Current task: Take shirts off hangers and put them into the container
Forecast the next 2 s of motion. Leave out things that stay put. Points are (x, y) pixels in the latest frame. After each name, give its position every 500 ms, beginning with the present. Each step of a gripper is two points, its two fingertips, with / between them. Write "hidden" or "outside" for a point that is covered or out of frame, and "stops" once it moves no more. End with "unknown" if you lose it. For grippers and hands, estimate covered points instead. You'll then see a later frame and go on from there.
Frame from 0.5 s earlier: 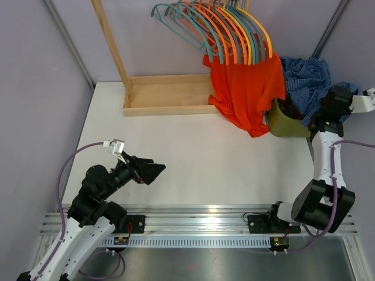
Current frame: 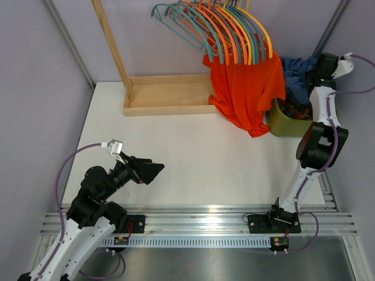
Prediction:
blue checked shirt: (302, 80) (301, 86) (302, 88) (304, 88) (306, 89)
robot's right gripper: (312, 76)/(312, 76) (295, 99)/(295, 99) (294, 73)/(309, 88) (254, 111)/(272, 115) (239, 146)/(249, 138)

